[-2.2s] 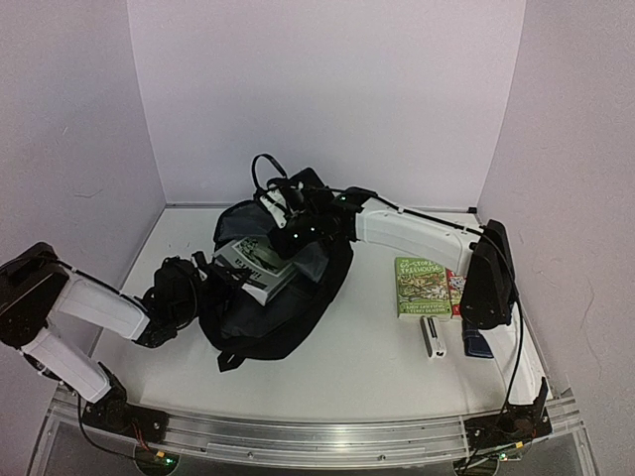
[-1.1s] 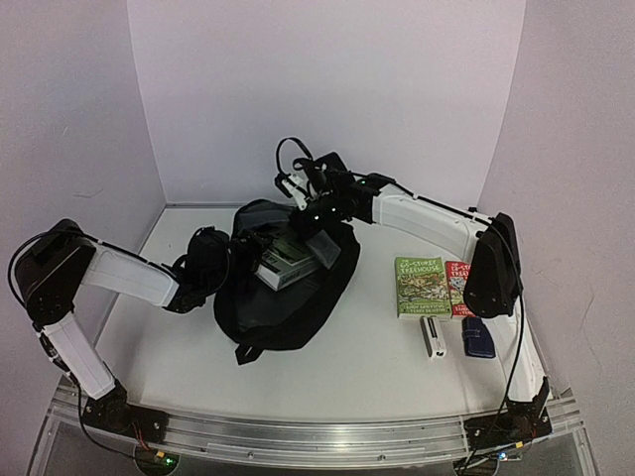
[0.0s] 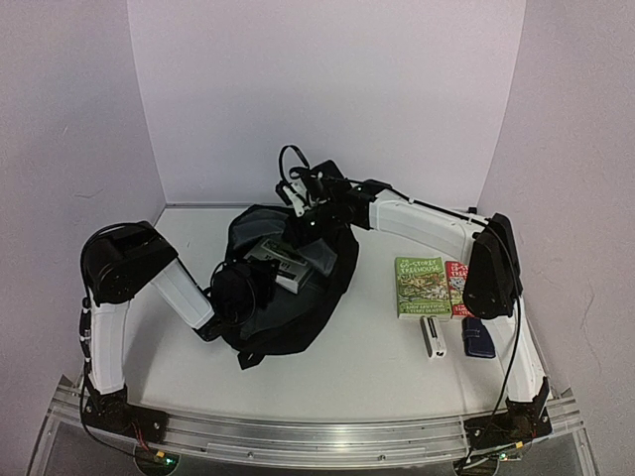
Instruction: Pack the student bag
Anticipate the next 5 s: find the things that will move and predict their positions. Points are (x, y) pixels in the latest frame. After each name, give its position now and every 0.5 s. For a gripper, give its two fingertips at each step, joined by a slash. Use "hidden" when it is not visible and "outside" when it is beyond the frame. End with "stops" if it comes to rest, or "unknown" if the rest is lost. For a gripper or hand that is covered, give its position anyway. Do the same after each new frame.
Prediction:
green Treehouse book: (423, 288) (423, 288) (423, 288) (423, 288) (423, 288) (423, 288) (423, 288) (422, 288) (417, 286) (410, 274) (409, 265)
left gripper: (280, 261)/(277, 272) (283, 268)/(280, 277) (286, 277)/(283, 283) (286, 271)/(283, 278) (283, 259)/(278, 268) (291, 255)/(286, 264) (300, 253)/(294, 262) stops
right gripper: (289, 243)/(294, 247) (288, 252)/(293, 255) (287, 261)/(292, 264) (285, 259)/(290, 263) (286, 258)/(299, 262) (346, 235)/(366, 241) (415, 255)/(440, 258) (431, 282)/(455, 284) (429, 289)/(443, 291) (427, 269)/(432, 271) (426, 257)/(430, 259)

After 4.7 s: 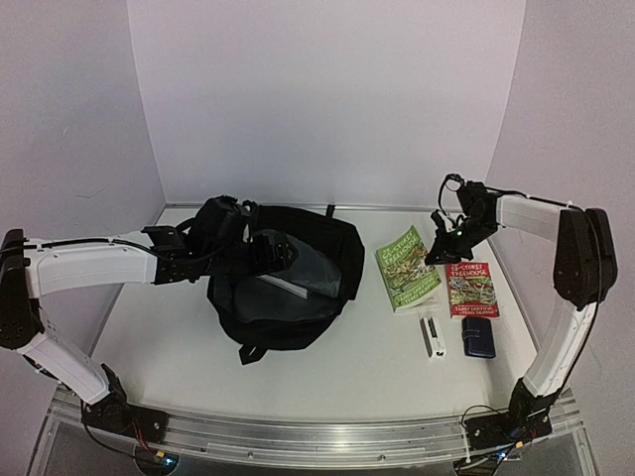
black backpack: (286, 277) (286, 277) (285, 276) (283, 276) (281, 276) (277, 276) stops
grey-green book: (295, 270) (295, 270) (293, 270) (291, 269) (289, 269) (283, 268) (278, 267) stops
green Treehouse book: (409, 270) (410, 263) (400, 269) (390, 269) (380, 270) (376, 270) (372, 270) (382, 271) (369, 273) (360, 281) (356, 283)
left gripper: (297, 252)/(293, 262) (300, 248)/(295, 258) (302, 253)/(297, 262) (304, 260)/(299, 268) (306, 268)/(301, 275) (307, 266)/(302, 273) (308, 264)/(304, 271) (322, 256)/(317, 264) (326, 253)/(323, 261) (331, 268)/(323, 275) (332, 270)/(325, 276)
right gripper: (425, 262)/(430, 264) (427, 254)/(431, 256) (416, 260)/(422, 263) (406, 261)/(413, 266) (396, 262)/(405, 270) (394, 265)/(401, 272) (392, 268)/(397, 273) (400, 261)/(404, 264) (388, 256)/(392, 259) (380, 260)/(384, 263) (375, 260)/(379, 263)

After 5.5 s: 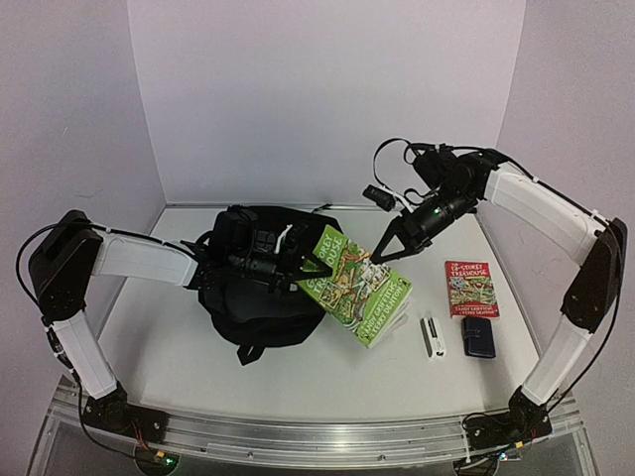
black backpack: (273, 276) (273, 276) (273, 276) (273, 276) (273, 276) (273, 276) (273, 276) (273, 276) (273, 276) (276, 275) (294, 273)
grey-green book: (278, 267) (278, 267) (278, 267) (278, 267) (278, 267) (278, 267) (278, 267) (278, 267) (278, 267) (281, 266) (297, 265)
green Treehouse book: (353, 285) (351, 285) (343, 264) (334, 241) (324, 218) (328, 225) (328, 240) (285, 244) (252, 243) (231, 244) (233, 249)
left gripper: (332, 272)/(326, 277) (324, 273)/(319, 278) (314, 257)/(311, 262) (305, 238)/(301, 243) (295, 219)/(292, 224) (299, 232)/(295, 236) (304, 245)/(300, 249) (267, 248)/(265, 253) (239, 248)/(238, 254) (221, 249)/(221, 256) (223, 253)/(223, 260)
right gripper: (371, 259)/(375, 263) (374, 256)/(378, 259) (367, 245)/(371, 248) (358, 233)/(363, 236) (350, 221)/(355, 224) (358, 228)/(362, 232) (358, 243)/(363, 246) (340, 220)/(358, 224) (336, 222)/(354, 234) (342, 233)/(354, 251) (365, 245)/(371, 253)

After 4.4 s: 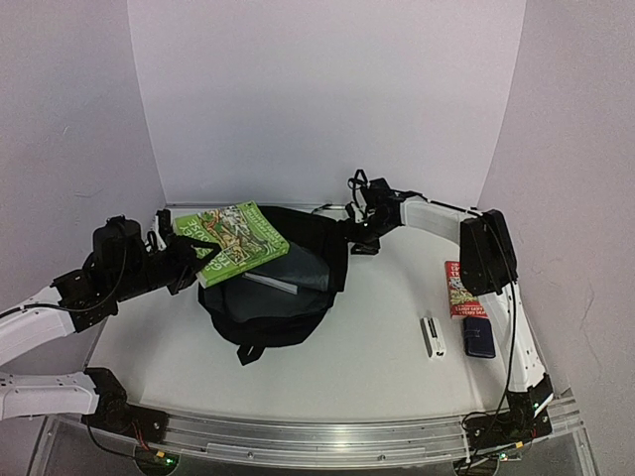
black backpack: (273, 276) (290, 274) (306, 273) (312, 273) (312, 273) (312, 273) (312, 274) (312, 280) (306, 286) stops
grey-green book: (278, 267) (294, 265) (307, 265) (311, 265) (311, 265) (311, 265) (311, 266) (314, 272) (314, 276) stops
green Treehouse book: (230, 243) (233, 248) (231, 266) (223, 281) (218, 282) (219, 283) (220, 284) (228, 288) (254, 293) (274, 283) (284, 281)
left gripper: (220, 248)/(220, 255) (223, 252)/(222, 259) (222, 270)/(221, 277) (214, 286)/(213, 293) (210, 288)/(209, 295) (211, 288)/(210, 295) (212, 289)/(211, 296) (219, 293)/(218, 300) (243, 297)/(241, 304) (267, 283)/(264, 290) (273, 284)/(270, 291)
right gripper: (337, 230)/(350, 251) (361, 242)/(368, 253) (375, 235)/(384, 239) (344, 242)/(361, 249) (314, 272)/(331, 281) (319, 283)/(336, 292) (333, 280)/(349, 290) (340, 272)/(346, 276) (335, 266)/(341, 269) stops

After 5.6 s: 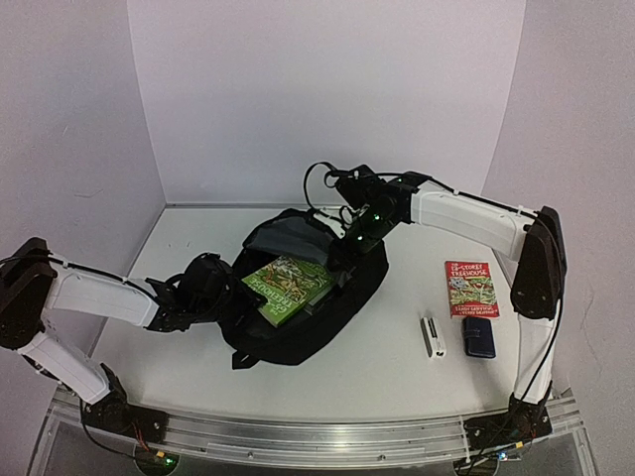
black backpack: (302, 288) (302, 288) (304, 286) (316, 275) stops
grey-green book: (315, 279) (315, 279) (316, 277) (322, 267) stops
green Treehouse book: (288, 289) (308, 280) (318, 274) (328, 263) stops
red Treehouse book: (471, 289) (471, 289) (471, 289) (471, 289) (471, 289) (471, 289) (471, 289) (462, 283) (454, 263) (449, 238) (414, 238)
left gripper: (267, 299)/(262, 306) (297, 285)/(292, 291) (308, 276)/(303, 282) (288, 258)/(283, 266) (276, 252)/(271, 261) (271, 254)/(266, 263) (268, 254)/(263, 263) (266, 254)/(261, 263) (267, 255)/(262, 264) (279, 252)/(274, 261) (316, 263)/(306, 263)
right gripper: (329, 267)/(335, 270) (329, 269)/(335, 272) (332, 265)/(338, 268) (346, 262)/(354, 265) (374, 236)/(384, 243) (454, 266)/(478, 269) (479, 294)/(502, 297) (478, 294)/(487, 296) (473, 267)/(478, 269) (471, 233)/(476, 236) (443, 225)/(448, 228)

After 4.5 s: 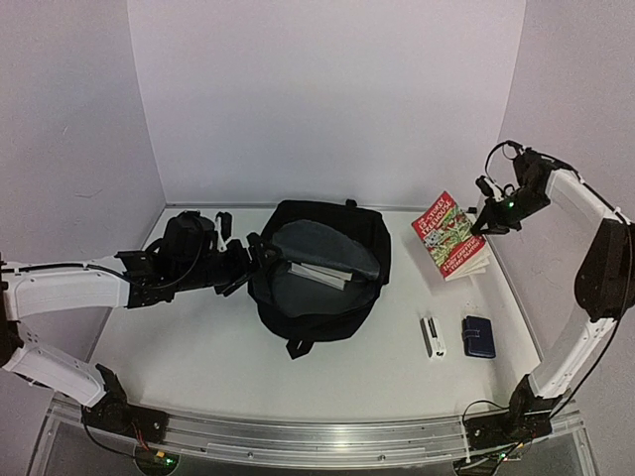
red Treehouse book: (449, 236) (411, 238) (388, 256) (370, 268) (349, 259) (323, 224) (316, 212) (317, 219) (316, 237) (303, 260) (268, 268)
left gripper: (281, 251)/(276, 260) (318, 264)/(308, 264) (344, 267)/(330, 284) (338, 265)/(330, 275) (322, 251)/(319, 257) (296, 223)/(293, 229) (287, 213)/(285, 219) (289, 217)/(287, 227) (287, 235)/(284, 241) (279, 255)/(277, 261) (247, 265)/(246, 271)
right gripper: (471, 231)/(476, 234) (442, 225)/(446, 228) (417, 235)/(421, 238) (406, 239)/(411, 243) (392, 235)/(399, 242) (373, 221)/(383, 233) (360, 216)/(368, 225) (357, 220)/(361, 223) (361, 231)/(366, 235) (362, 230)/(373, 234) (344, 241)/(359, 248)

